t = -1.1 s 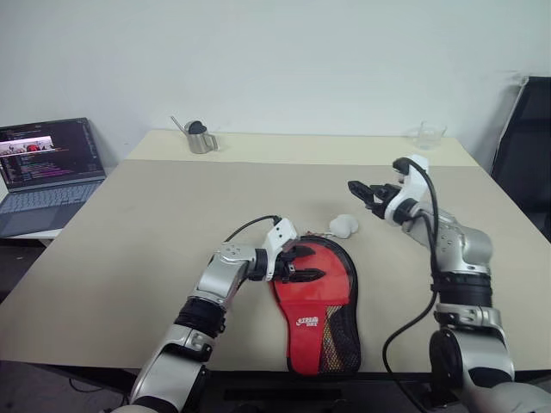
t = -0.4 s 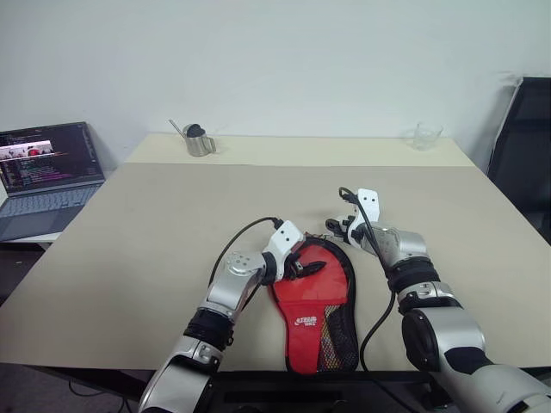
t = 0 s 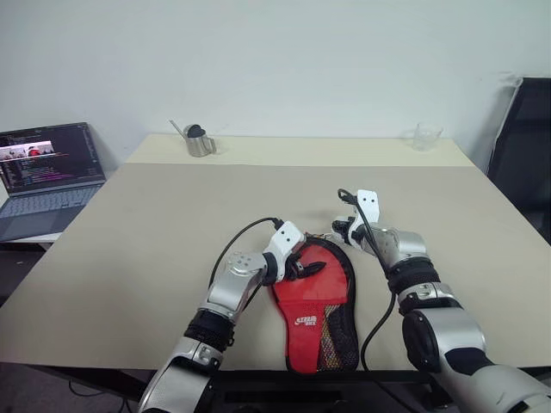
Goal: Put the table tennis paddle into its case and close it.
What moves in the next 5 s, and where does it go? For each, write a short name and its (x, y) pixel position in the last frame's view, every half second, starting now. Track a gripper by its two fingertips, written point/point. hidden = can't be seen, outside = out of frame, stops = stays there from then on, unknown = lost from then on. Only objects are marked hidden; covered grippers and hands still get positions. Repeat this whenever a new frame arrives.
red and black paddle case: (316, 302) (322, 302) (326, 304) stops
white plush zipper charm: (343, 228) (366, 237) (390, 255) (393, 282) (394, 313) (396, 357) (401, 381) (402, 391) (384, 401) (350, 397) (357, 390)
left gripper: (326, 263)/(322, 262) (331, 262)/(327, 261) (337, 263)/(332, 262) (337, 264)/(333, 262) (337, 264)/(333, 263) (339, 267)/(335, 265) (339, 267)/(335, 265) (340, 268)/(335, 266) (339, 268)/(335, 266) (337, 268)/(333, 266) (324, 268)/(313, 246)
right gripper: (332, 227)/(338, 222) (356, 232)/(362, 228) (378, 249)/(383, 245) (381, 281)/(385, 275) (381, 315)/(385, 310) (384, 361)/(387, 351) (387, 387)/(389, 373) (390, 398)/(392, 384) (372, 411)/(375, 392) (375, 404)/(373, 352) (422, 336)/(421, 294)

